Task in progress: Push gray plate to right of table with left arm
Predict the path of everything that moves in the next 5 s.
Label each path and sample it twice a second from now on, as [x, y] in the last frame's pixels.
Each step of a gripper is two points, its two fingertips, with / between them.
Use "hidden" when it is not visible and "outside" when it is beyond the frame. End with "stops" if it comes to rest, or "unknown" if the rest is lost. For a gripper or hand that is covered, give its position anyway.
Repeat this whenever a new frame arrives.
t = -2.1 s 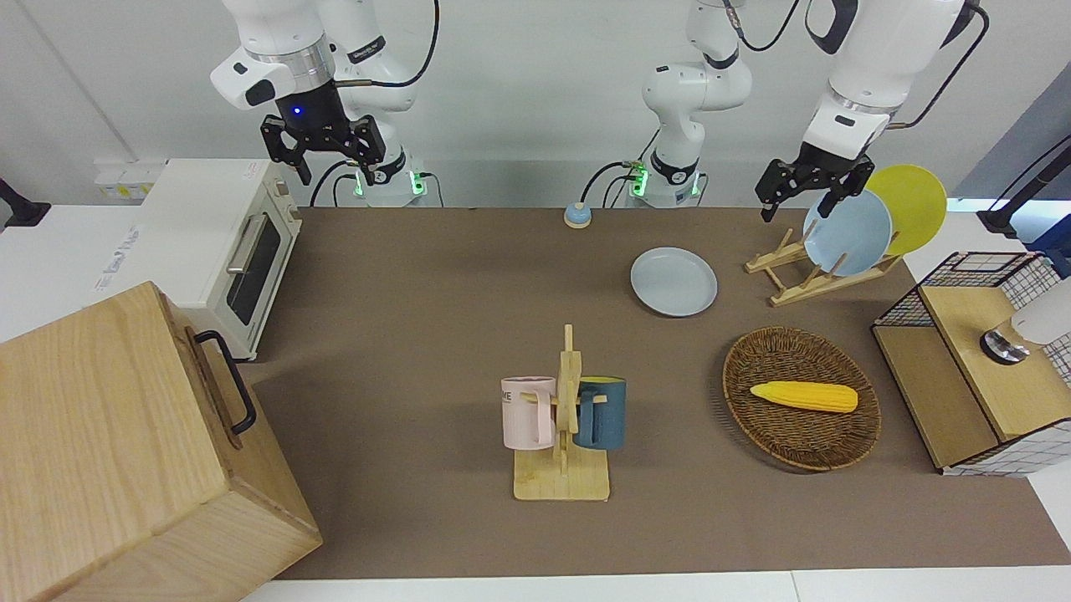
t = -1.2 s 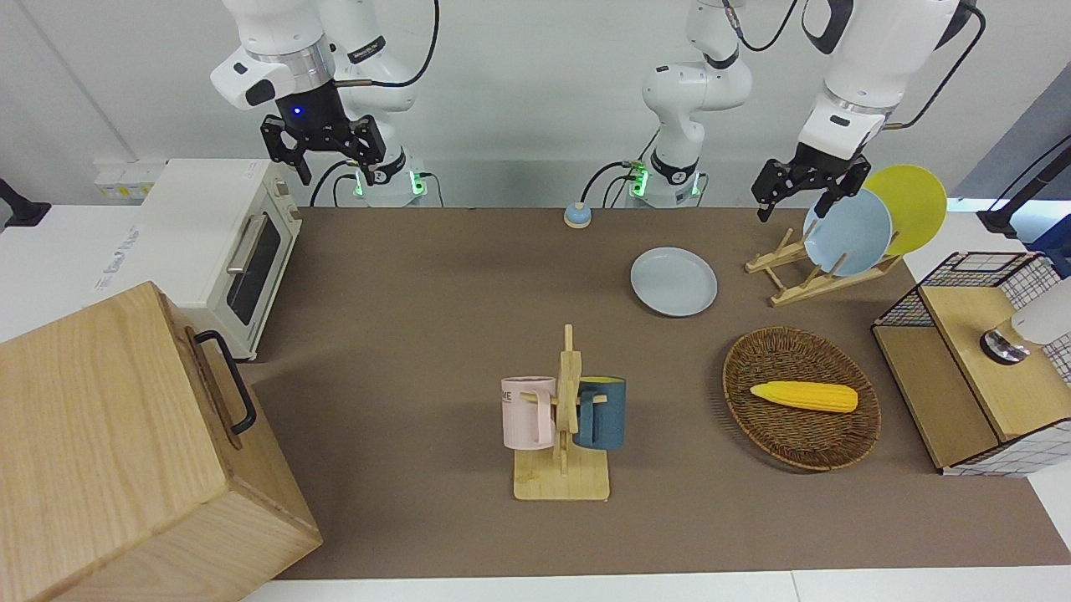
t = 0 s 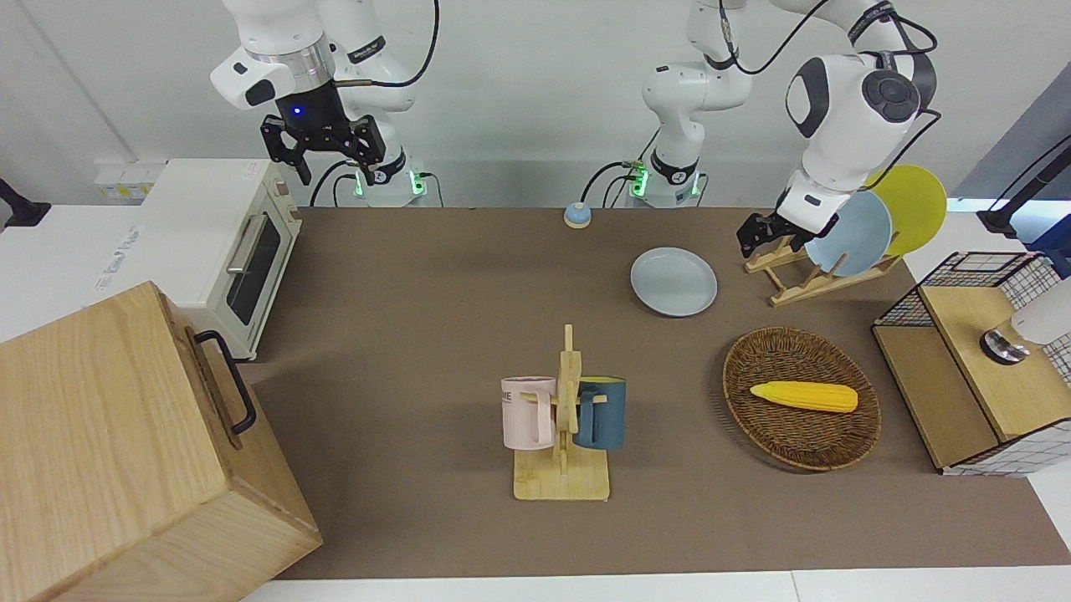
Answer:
gray plate: [674, 281] [674, 281] [674, 281] [674, 281] [674, 281] [674, 281] [674, 281] [674, 281] [671, 284] [653, 285] [632, 286]
robot's left gripper: [746, 253]/[791, 248] [730, 259]/[771, 254] [712, 267]/[748, 261] [704, 269]/[736, 265] [704, 266]/[730, 264] [702, 269]/[723, 267] [703, 270]/[713, 269] [707, 272]/[708, 272] [705, 272]/[706, 272] [689, 274]/[690, 274] [663, 274]/[664, 274]

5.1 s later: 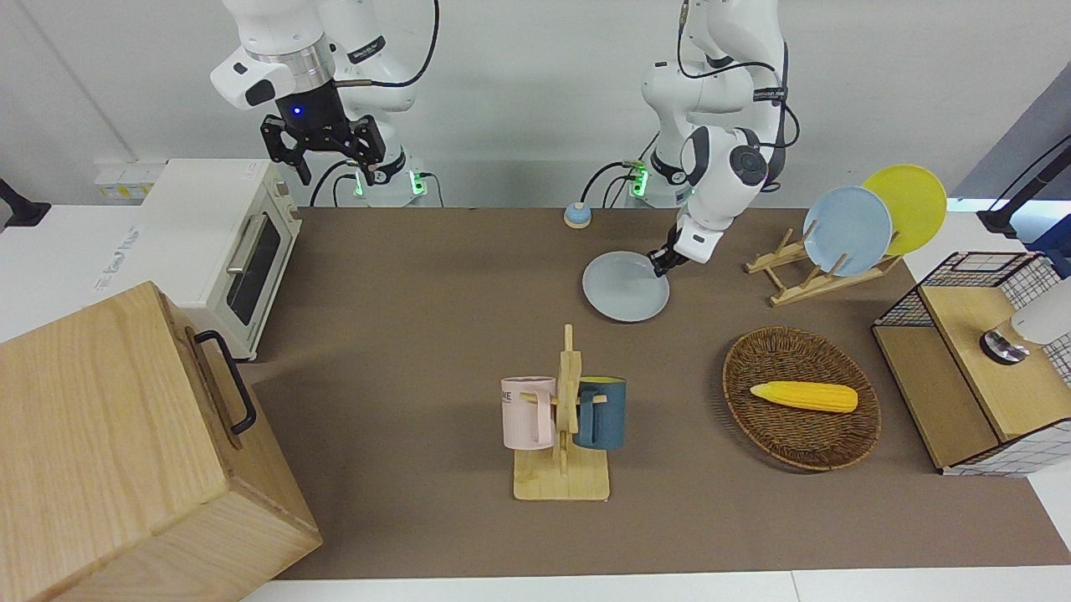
gray plate: [626, 286] [599, 288] [572, 289] [543, 290] [513, 289] [496, 289] [479, 293] stops
robot's left gripper: [657, 274]/[658, 273] [632, 277]/[633, 276] [605, 277]/[606, 277] [572, 276]/[573, 275] [547, 275]/[548, 274] [529, 274]/[529, 273] [512, 276]/[513, 276] [503, 281]/[519, 275] [515, 270]/[546, 257] [571, 271]/[605, 256] [647, 269]/[687, 261]

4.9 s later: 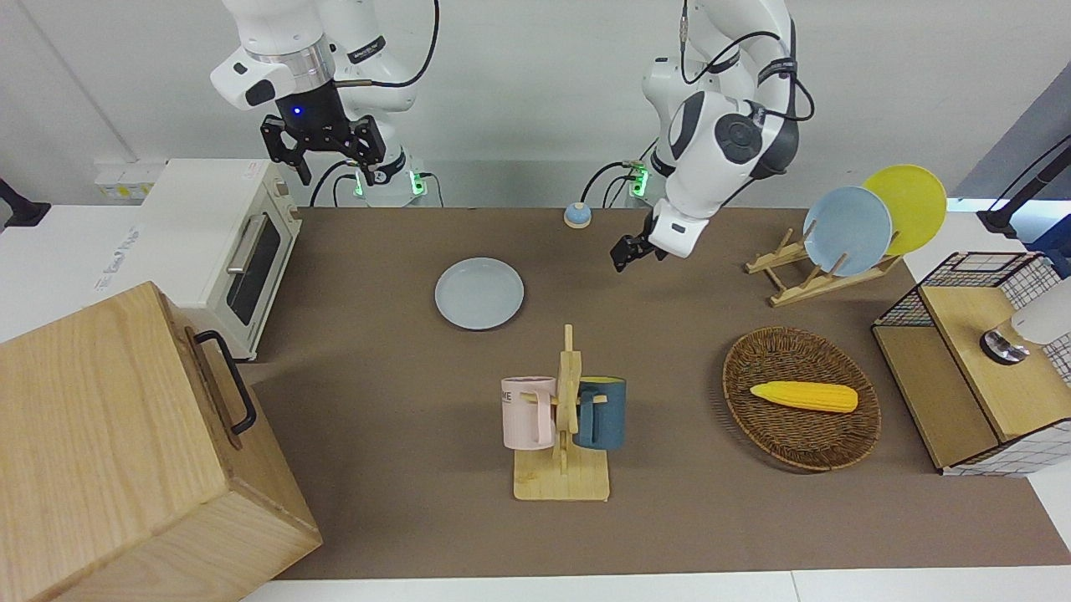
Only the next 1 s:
robot's left gripper: [624, 268]/[662, 258] [697, 264]/[741, 258] [746, 237]/[794, 229]

